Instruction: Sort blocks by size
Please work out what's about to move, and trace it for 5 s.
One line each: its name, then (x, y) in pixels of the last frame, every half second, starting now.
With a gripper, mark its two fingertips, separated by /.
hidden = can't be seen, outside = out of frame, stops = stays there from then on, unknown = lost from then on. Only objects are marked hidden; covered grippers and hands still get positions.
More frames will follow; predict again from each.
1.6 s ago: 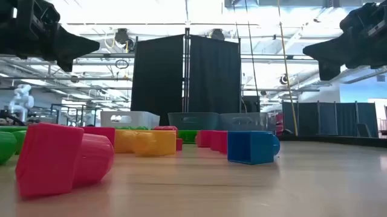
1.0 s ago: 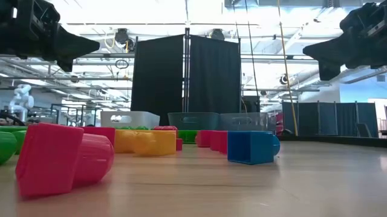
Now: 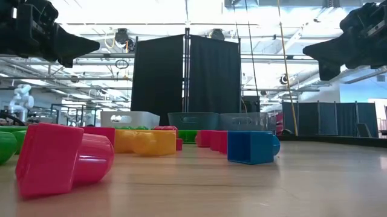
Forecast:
long green four-stud block: (125, 135) (125, 135) (125, 135) (125, 135) (125, 135) (125, 135) (125, 135) (125, 135) (125, 134) (128, 128) (136, 110)
robot's left gripper: (99, 46)/(99, 46) (99, 42)/(99, 42) (104, 65)/(104, 63) (114, 89)/(114, 86) (130, 104)/(129, 104) (139, 107)/(138, 107) (121, 122)/(119, 123) (126, 133)/(123, 136) (124, 140)/(120, 142) (124, 135)/(122, 136) (131, 109)/(131, 108)
robot's right gripper: (305, 50)/(305, 50) (305, 44)/(305, 44) (303, 38)/(303, 38) (294, 48)/(294, 49) (282, 54)/(282, 54) (260, 48)/(261, 54) (237, 65)/(239, 70) (233, 67)/(236, 72) stops

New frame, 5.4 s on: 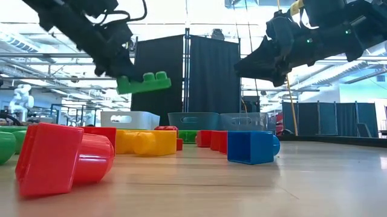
long green four-stud block: (143, 84) (127, 91) (128, 108) (128, 117) (127, 119) (127, 119) (127, 119) (127, 119) hidden hidden hidden
robot's left gripper: (138, 82)/(141, 80) (122, 90)/(128, 89) (124, 109)/(131, 108) (122, 118)/(129, 117) (121, 119)/(128, 118) (121, 119)/(128, 119) (122, 120)/(128, 119) (119, 120)/(131, 119) (133, 112)/(144, 111) (127, 121)/(137, 121) (125, 129)/(132, 129)

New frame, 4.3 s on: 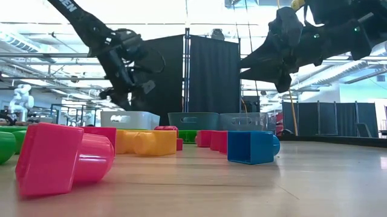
white plastic bin: (130, 125) (130, 125) (130, 125) (130, 125) (130, 125) (129, 125) (123, 123) (122, 122) (127, 124) stops
robot's left gripper: (132, 115)/(142, 115) (127, 129)/(135, 129) (127, 120)/(133, 121) (143, 95)/(148, 96) (158, 100)/(159, 100) (165, 118)/(166, 120) (166, 133)/(168, 138) (170, 132)/(171, 136) (170, 131)/(170, 136) (175, 123)/(176, 126) (179, 128)/(181, 132)

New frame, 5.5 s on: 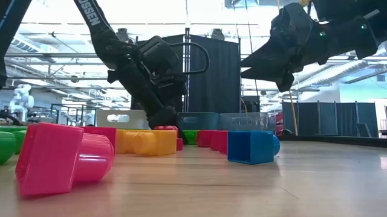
long green four-stud block: (193, 137) (199, 129) (212, 102) (220, 81) (225, 66) (225, 61) (223, 62) (223, 59) (225, 50) stops
red studded block: (167, 139) (172, 139) (175, 139) stops
robot's left gripper: (182, 138)/(184, 143) (181, 130)/(180, 137) (196, 89)/(196, 98) (201, 74)/(202, 84) (207, 57)/(208, 68) (207, 54)/(209, 65) (202, 53)/(207, 62) (205, 45)/(210, 47) (209, 59)/(209, 46) (210, 58)/(210, 49) (207, 64)/(208, 59)
robot's right gripper: (240, 65)/(241, 74) (244, 80)/(246, 87) (246, 85)/(250, 96) (240, 69)/(244, 86) (237, 50)/(239, 71) (237, 54)/(238, 63) (238, 54)/(238, 61) (240, 59)/(240, 64) (245, 49)/(243, 54) stops

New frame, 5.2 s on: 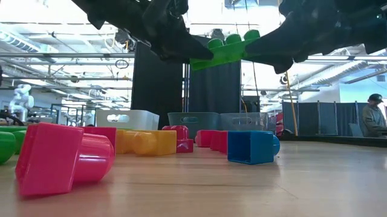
long green four-stud block: (225, 51) (183, 52) (147, 87) hidden hidden hidden hidden hidden hidden hidden hidden
robot's left gripper: (207, 62)/(208, 58) (165, 58)/(170, 56) (134, 89)/(139, 89) (126, 104)/(132, 104) (124, 116)/(132, 116) (125, 116)/(138, 116) (142, 112)/(154, 110) (139, 108)/(147, 110) (137, 99)/(146, 100) (130, 117)/(138, 120) (121, 122)/(128, 126)
robot's right gripper: (244, 49)/(242, 56) (242, 53)/(248, 66) (242, 53)/(249, 66) (242, 52)/(248, 65) (242, 51)/(248, 65) (242, 51)/(247, 65) (242, 51)/(248, 65) (243, 53)/(248, 67) (243, 55)/(249, 69) (242, 58)/(249, 71) (243, 60)/(249, 73)

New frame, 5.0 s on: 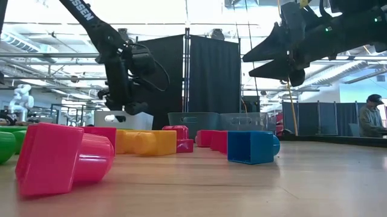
small red block: (209, 139) (209, 139) (209, 139) (209, 139) (202, 140) (196, 141) stops
robot's left gripper: (121, 122)/(128, 126) (119, 119)/(126, 124) (131, 90)/(139, 93) (165, 79)/(173, 78) (177, 107)/(185, 108) (178, 107)/(187, 108) (179, 107)/(188, 108) (181, 123)/(190, 126) (196, 129)/(207, 130) (206, 125)/(215, 125) (208, 123)/(216, 124)
robot's right gripper: (243, 60)/(249, 73) (243, 60)/(249, 73) (254, 99)/(264, 110) (257, 135)/(271, 146) (242, 128)/(254, 140) (225, 132)/(236, 142) (205, 109)/(211, 113) (217, 119)/(222, 118) (236, 129)/(248, 134) (268, 110)/(256, 105) (268, 122)/(251, 108)

